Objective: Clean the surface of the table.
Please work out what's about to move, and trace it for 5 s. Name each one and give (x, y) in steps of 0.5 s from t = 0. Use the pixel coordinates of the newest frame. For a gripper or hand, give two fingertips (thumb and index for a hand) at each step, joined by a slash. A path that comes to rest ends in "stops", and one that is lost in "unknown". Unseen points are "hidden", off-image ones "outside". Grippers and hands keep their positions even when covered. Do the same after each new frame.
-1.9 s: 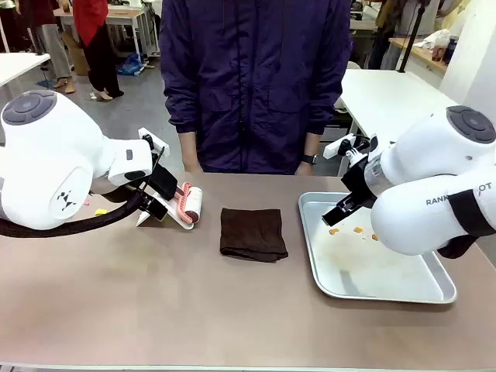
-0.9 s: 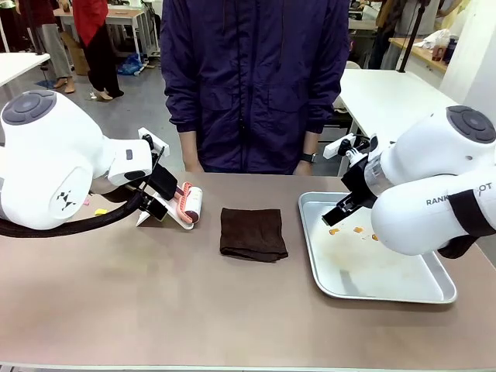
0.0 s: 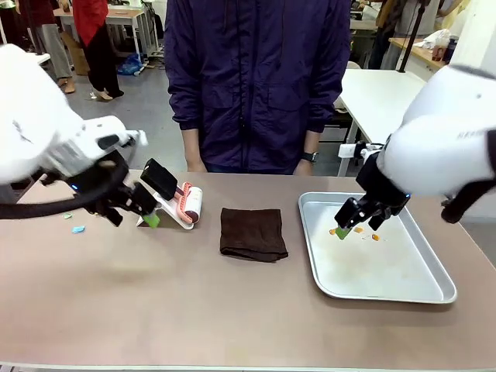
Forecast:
robot's left gripper: (155, 227)/(123, 224) (82, 153)/(61, 174) outside outside outside outside outside (98, 126)/(76, 146) (131, 155)/(109, 171) (137, 155)/(116, 172) (147, 162)/(126, 178)
robot's right gripper: (371, 227)/(339, 234) (404, 217)/(389, 196) (478, 222)/(482, 186) outside outside (494, 222)/outside (446, 179)/(429, 154) (348, 204)/(317, 197) (303, 232)/(270, 221) (302, 231)/(269, 217) (306, 225)/(273, 212)

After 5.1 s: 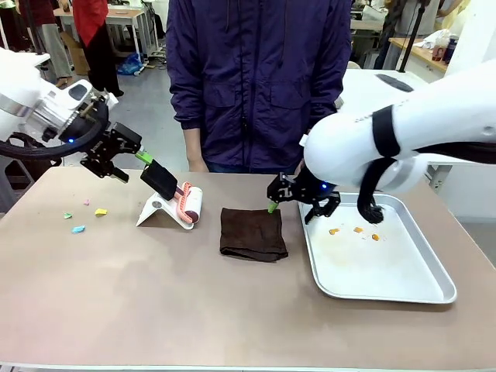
lint roller with black handle: (174, 191) (174, 191) (174, 191) (174, 191) (173, 192) (173, 192) (173, 191) (171, 186) (168, 161) (135, 148) (55, 162)
dark brown cloth: (253, 234) (253, 234) (253, 234) (253, 234) (252, 234) (250, 234) (250, 234) (244, 232) (248, 218) (276, 206) (336, 205)
robot's left gripper: (151, 164)/(130, 180) (165, 165)/(143, 182) (166, 165)/(144, 182) (169, 166)/(147, 183) (162, 178)/(156, 182) (157, 177)/(151, 182) (157, 177)/(151, 181) (154, 173)/(149, 177) (155, 150)/(152, 155) (116, 128)/(116, 136) (3, 148)/(6, 157)
robot's right gripper: (303, 221)/(270, 209) (283, 225)/(250, 215) (282, 235)/(250, 227) (281, 234)/(249, 226) (269, 235)/(261, 234) (267, 234)/(260, 232) (264, 233)/(261, 233) (257, 230)/(254, 229) (236, 196)/(235, 194) (273, 190)/(272, 187) (339, 185)/(340, 181)

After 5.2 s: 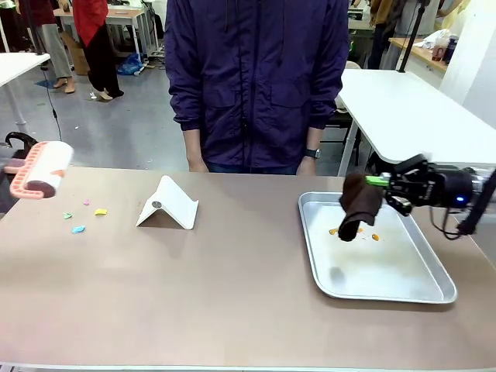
lint roller with black handle: (23, 168) (9, 190) (10, 187) stops
dark brown cloth: (360, 204) (409, 210) (413, 213) (416, 216) (417, 217) (417, 217) (417, 217) (411, 221) (402, 227) (392, 234) (384, 237)
hand on the right: (295, 178)/(301, 189) (295, 178)/(301, 189) (295, 178)/(300, 189) (294, 178)/(299, 189) (293, 175)/(299, 185) (312, 156)/(334, 175) (320, 152)/(347, 174) (321, 153)/(348, 176) (320, 154)/(347, 176) (320, 155)/(346, 177) (315, 155)/(341, 177)
robot's right gripper: (366, 185)/(366, 182) (416, 194)/(417, 190) (424, 202)/(425, 199) (424, 203)/(425, 199) (424, 203)/(425, 199) (424, 203)/(425, 199) (424, 203)/(425, 199) (416, 205)/(417, 202) (407, 214)/(405, 212) (393, 217)/(391, 216) (374, 235)/(371, 234)

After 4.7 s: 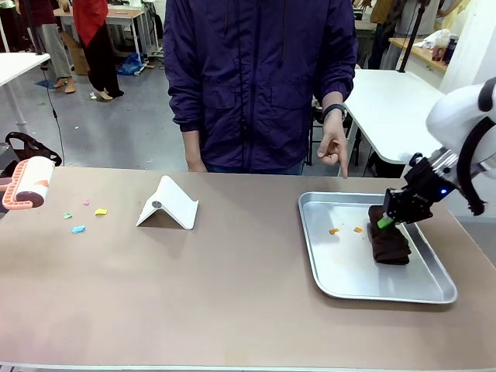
dark brown cloth: (388, 236) (381, 238) (363, 239) (347, 239) (345, 240) (354, 236) (373, 232) (385, 231) (382, 231) (353, 200) (412, 188)
hand on the left: (208, 181)/(201, 191) (205, 181)/(199, 191) (197, 181)/(191, 192) (195, 188)/(189, 198) (192, 194)/(187, 205) (198, 185)/(192, 196) (233, 180)/(227, 191) (231, 177)/(225, 188) (222, 178)/(216, 189) stops
hand on the right: (319, 156)/(346, 177) (312, 155)/(338, 177) (291, 164)/(291, 174) (296, 177)/(302, 187) (301, 181)/(308, 190) (301, 181)/(306, 191) (319, 182)/(322, 193) (312, 181)/(315, 191) (307, 177)/(312, 188) (300, 177)/(305, 188) (301, 176)/(306, 187)
robot's right gripper: (383, 229)/(380, 227) (369, 234)/(366, 233) (348, 235)/(346, 234) (332, 237)/(330, 236) (330, 241)/(328, 240) (342, 234)/(340, 233) (363, 228)/(361, 227) (378, 226)/(375, 224) (370, 223)/(368, 221) (365, 186)/(365, 183) (423, 170)/(425, 166)

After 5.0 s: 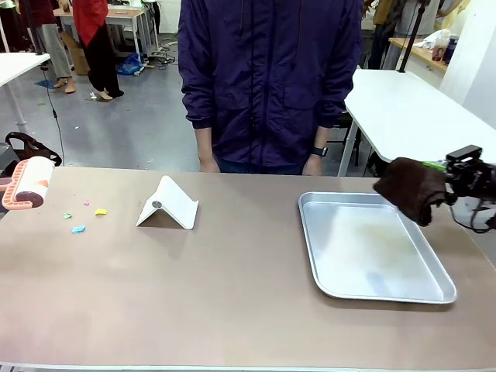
lint roller with black handle: (11, 183) (11, 183) (11, 183) (11, 183) (11, 184) (13, 193) (20, 214) (27, 217) (43, 214) (62, 209) (86, 201)
dark brown cloth: (412, 188) (449, 197) (447, 197) stops
yellow paper scrap: (101, 212) (101, 212) (101, 212) (101, 212) (101, 212) (101, 212) (101, 212) (101, 212) (101, 212) (102, 212) (107, 197)
robot's left gripper: outside outside outside outside outside outside outside outside (4, 212)/(0, 220) (31, 205)/(27, 213) (64, 195)/(59, 202)
robot's right gripper: (423, 170)/(425, 166) (454, 179)/(456, 176) stops

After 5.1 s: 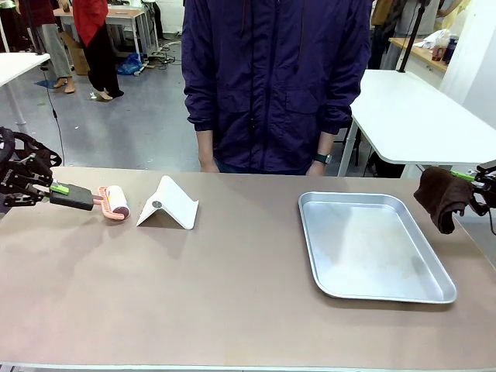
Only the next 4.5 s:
lint roller with black handle: (91, 199) (84, 190) (36, 210) (1, 220) (0, 217) (0, 216) (14, 194) (23, 191) (24, 199) (32, 198)
blue paper scrap: hidden (122, 199) (64, 221) (14, 234) (5, 228) (5, 226) (46, 203) (61, 201) (58, 209) hidden
green paper scrap: hidden hidden hidden (35, 203) (18, 198) (18, 197) hidden hidden hidden hidden
yellow paper scrap: (108, 194) hidden hidden hidden hidden hidden hidden hidden hidden (53, 196)
robot's left gripper: (67, 194)/(62, 201) (61, 183)/(57, 189) (9, 181)/(10, 187) outside outside outside outside outside outside (3, 187)/outside

